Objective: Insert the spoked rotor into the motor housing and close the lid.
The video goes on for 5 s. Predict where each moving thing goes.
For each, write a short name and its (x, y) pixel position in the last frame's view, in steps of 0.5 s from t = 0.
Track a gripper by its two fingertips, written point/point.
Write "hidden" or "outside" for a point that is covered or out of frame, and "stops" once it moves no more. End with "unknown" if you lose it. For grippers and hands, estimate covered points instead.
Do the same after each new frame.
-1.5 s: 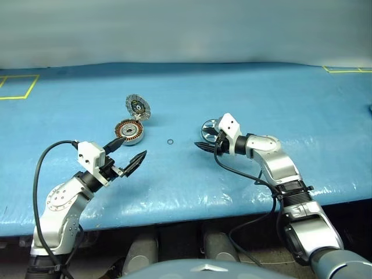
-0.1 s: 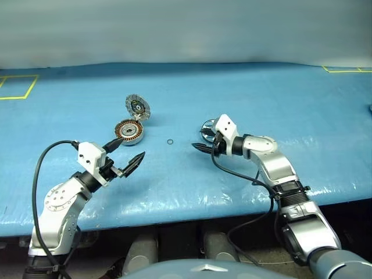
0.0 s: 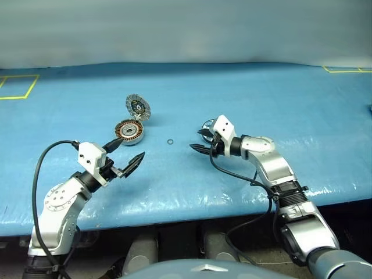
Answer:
motor housing with copper coils: (128, 132) (128, 132) (128, 132) (128, 132) (128, 132) (128, 132) (126, 133) (138, 137) (149, 143) (154, 146) (160, 151)
round motor lid: (138, 108) (137, 108) (135, 108) (135, 108) (135, 108) (135, 108) (134, 108) (146, 111) (154, 116) (158, 117) (164, 120)
left gripper: (125, 138)/(145, 152) (123, 129)/(133, 150) (121, 120)/(122, 148) (123, 117)/(118, 147) (125, 120)/(120, 149) (127, 124)/(120, 153) (127, 124)/(123, 145) (139, 128)/(135, 150) (151, 135)/(149, 157) (155, 138)/(153, 161) (160, 142)/(157, 166)
right gripper: (197, 132)/(189, 145) (192, 133)/(186, 148) (188, 134)/(182, 151) (187, 135)/(181, 151) (188, 134)/(182, 150) (188, 132)/(182, 148) (188, 131)/(181, 148) (190, 131)/(184, 147) (186, 132)/(179, 148) stops

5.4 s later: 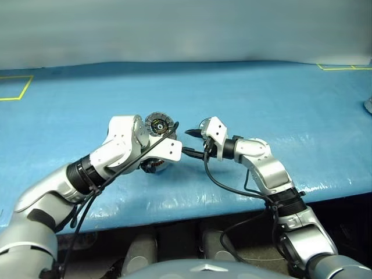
round motor lid: (160, 126) (155, 130) (162, 134) stops
left gripper: (156, 148)/(153, 171) (153, 152)/(149, 176) (156, 147)/(153, 178) (148, 163)/(148, 193) (141, 163)/(151, 184) (135, 159)/(150, 175) stops
right gripper: (184, 132)/(177, 148) (181, 133)/(174, 149) (180, 133)/(174, 150) (181, 130)/(174, 146) (187, 132)/(180, 147) (183, 128)/(176, 142) (175, 130)/(168, 143) (171, 135)/(165, 147) (168, 138)/(163, 148) (168, 141)/(165, 146) (175, 137)/(172, 141)

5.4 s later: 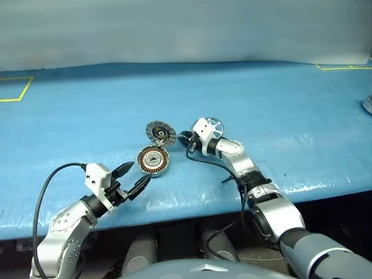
small dark ring washer: (180, 136) (184, 152) (163, 156) (155, 158) stops
left gripper: (135, 162)/(152, 173) (128, 160)/(146, 172) (122, 162)/(140, 174) (121, 162)/(139, 175) (121, 163)/(140, 176) (122, 164)/(140, 177) (123, 164)/(141, 178) stops
right gripper: (180, 133)/(177, 138) (184, 148)/(181, 155) (163, 152)/(161, 159) (155, 153)/(152, 161) (153, 154)/(150, 162) (153, 154)/(150, 162) (152, 155)/(150, 162) (152, 155)/(150, 161) (152, 153)/(149, 161) (153, 152)/(149, 161) (152, 153)/(150, 158)

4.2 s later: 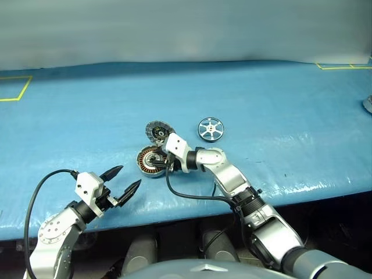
right gripper: (153, 152)/(149, 162) (153, 152)/(149, 160) (152, 153)/(150, 157) (152, 154)/(150, 157) (151, 155)/(149, 158) (150, 156)/(149, 159) (149, 157)/(148, 160) (148, 152)/(149, 156) (185, 138)/(183, 142) (204, 129)/(201, 133) (215, 129)/(212, 134)

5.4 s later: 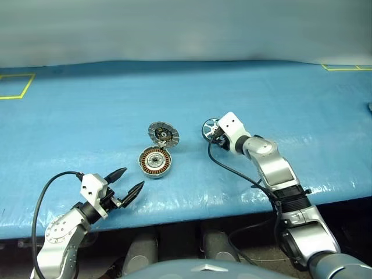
spoked rotor: (214, 131) (214, 131) (213, 131) (212, 131) (211, 132) (210, 142) (204, 155) (180, 160) (160, 155) (159, 155) (158, 156)
right gripper: (214, 130)/(210, 137) (215, 130)/(210, 137) (216, 131)/(212, 138) (217, 132)/(214, 138) (215, 132)/(212, 137) (214, 141)/(210, 147) (210, 153)/(205, 160) (186, 157)/(182, 166) (166, 153)/(163, 162) stops

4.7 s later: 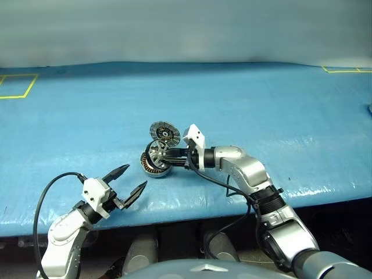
round motor lid: (164, 134) (164, 134) (164, 134) (164, 134) (164, 134) (164, 134) (163, 135) (163, 135) (155, 151) (153, 160) (153, 160)
right gripper: (164, 152)/(161, 160) (164, 151)/(159, 161) (163, 151)/(158, 163) (160, 153)/(158, 158) (157, 155)/(156, 158) (158, 150)/(156, 153) (163, 137)/(162, 140) (169, 124)/(167, 127) (157, 142)/(155, 145) (154, 152)/(153, 154) (154, 150)/(149, 160)

